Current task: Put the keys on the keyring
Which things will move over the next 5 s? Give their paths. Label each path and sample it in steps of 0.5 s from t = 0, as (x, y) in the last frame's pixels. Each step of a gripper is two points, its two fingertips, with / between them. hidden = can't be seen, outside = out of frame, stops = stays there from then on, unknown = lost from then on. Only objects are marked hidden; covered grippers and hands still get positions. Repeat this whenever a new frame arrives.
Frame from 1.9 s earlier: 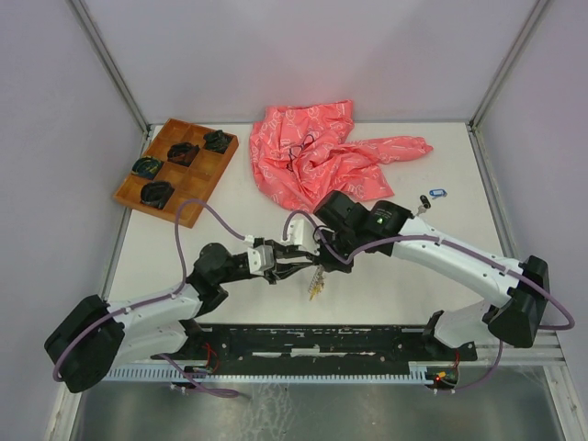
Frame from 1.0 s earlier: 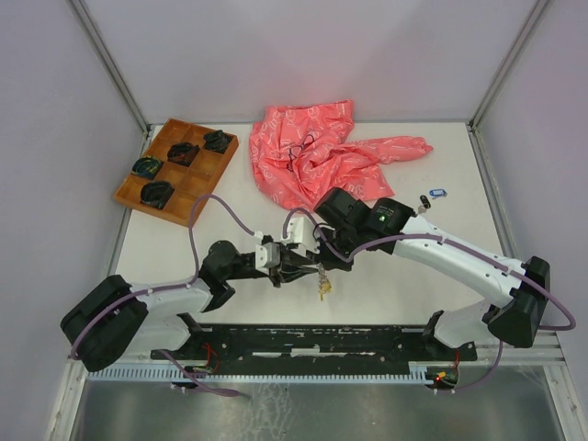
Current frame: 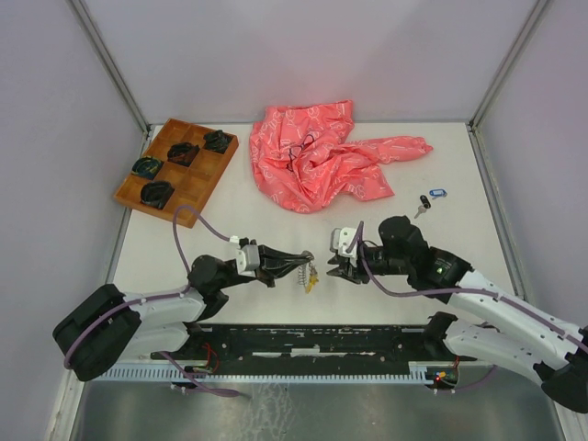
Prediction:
keyring with yellow-tagged key: (308, 273) (309, 274) (308, 274) (310, 274) (315, 279) (317, 282) (318, 283) (318, 283) (318, 280) (307, 269) (296, 262)
robot's left gripper: (309, 257)/(309, 257) (310, 258)/(310, 258) (310, 260)/(310, 260) (310, 260)/(310, 260) (312, 261)/(312, 265) (316, 264)/(317, 269) (318, 267)/(318, 267) (319, 266)/(319, 267) (319, 266)/(319, 266) (306, 254)/(306, 254) (294, 245)/(294, 245)
robot's right gripper: (326, 272)/(327, 263) (316, 259)/(317, 251) (312, 262)/(312, 256) (311, 262)/(311, 262) (316, 262)/(316, 262) (321, 268)/(321, 268) (321, 268)/(321, 268) (322, 268)/(322, 268) (322, 268)/(322, 268) (331, 256)/(337, 234) (352, 231)/(378, 211)

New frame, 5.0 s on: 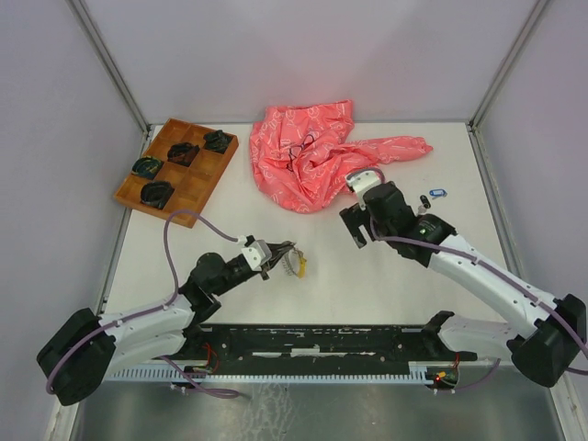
key with green tag: hidden (413, 238) (413, 238) (412, 237) (392, 242) (369, 252) (360, 257) (358, 259) (356, 261) (349, 266) (345, 260)
robot's right gripper: (358, 228)/(386, 211) (398, 228)/(420, 230) (413, 228)/(421, 231) (416, 230)/(416, 230) (387, 227)/(387, 227) (367, 243)/(367, 243) (355, 256)/(355, 255) (353, 251)/(359, 248) (351, 263)/(369, 255) (334, 274)/(347, 270) (340, 249)/(351, 245)

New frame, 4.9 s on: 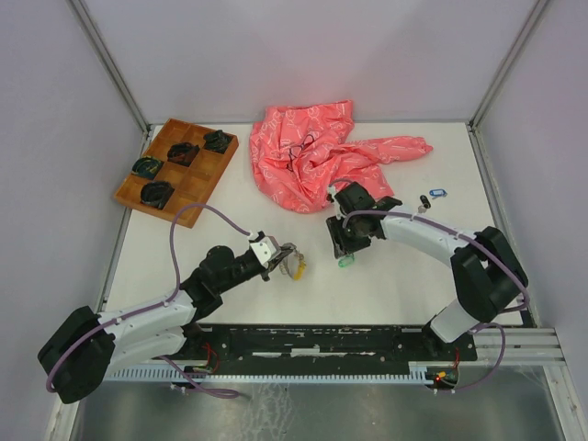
robot's right gripper: (337, 255)/(348, 251) (347, 252)/(357, 248) (353, 259)/(356, 258) (355, 258)/(355, 258) (363, 262)/(363, 262) (349, 254)/(353, 251) (352, 255)/(360, 252) (346, 253)/(352, 253) (347, 254)/(352, 254) stops

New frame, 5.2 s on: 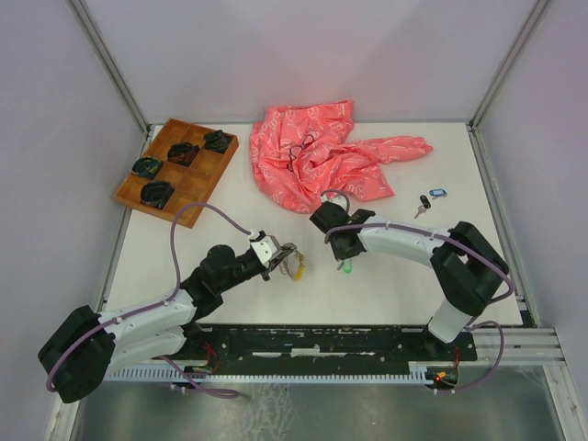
keyring with yellow-tagged key: (292, 263) (292, 263) (292, 263) (292, 263) (293, 263) (293, 263) (293, 263) (294, 264) (297, 267) (304, 275) (308, 278)
key with green tag: (345, 266) (343, 267) (343, 267) (345, 266) (345, 266) (344, 265) (342, 264) (340, 261) (335, 252) (331, 258) hidden
robot's left gripper: (293, 249)/(293, 249) (293, 249)/(293, 249) (293, 249)/(293, 249) (293, 249)/(293, 249) (293, 249)/(293, 249) (293, 249)/(293, 249) (293, 249)/(293, 249) (294, 250)/(294, 250) (296, 253)/(296, 253) (304, 263)/(304, 263) (307, 267)/(307, 267)
robot's right gripper: (347, 253)/(347, 253) (338, 256)/(339, 256) (340, 258)/(345, 255) (340, 258)/(343, 256) (339, 255)/(341, 254) (340, 255)/(341, 254) (340, 254)/(341, 254) (340, 254)/(340, 254) (341, 246)/(341, 246) (335, 252)/(335, 252) (322, 268)/(322, 268)

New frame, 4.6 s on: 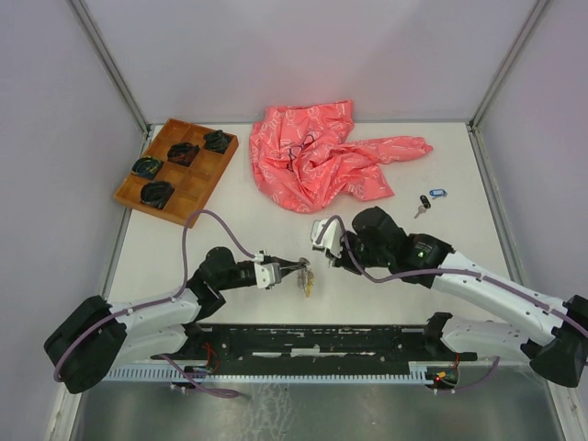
robot's right gripper: (331, 258)/(331, 258) (320, 268)/(320, 268) (316, 265)/(316, 265) stops

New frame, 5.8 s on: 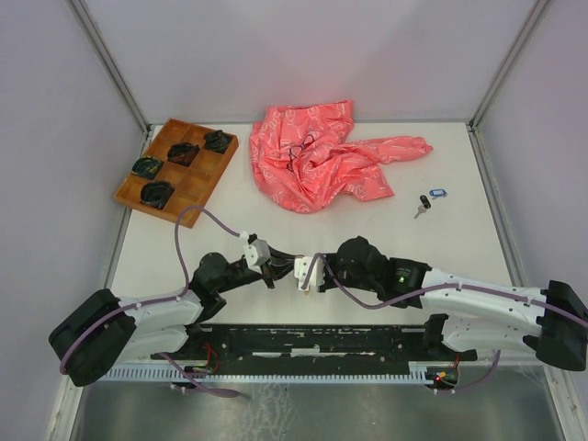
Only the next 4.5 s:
keyring with yellow-tagged key: (305, 277) (304, 276) (306, 277) (304, 279) (291, 281) stops
robot's left gripper: (306, 258)/(306, 258) (305, 257)/(305, 257) (305, 257)/(305, 257) (303, 262)/(303, 262) (303, 262)/(303, 262) (305, 264)/(305, 265) (310, 270)/(310, 272) (312, 272)/(312, 273) (309, 265)/(310, 270) (310, 267)/(311, 273)

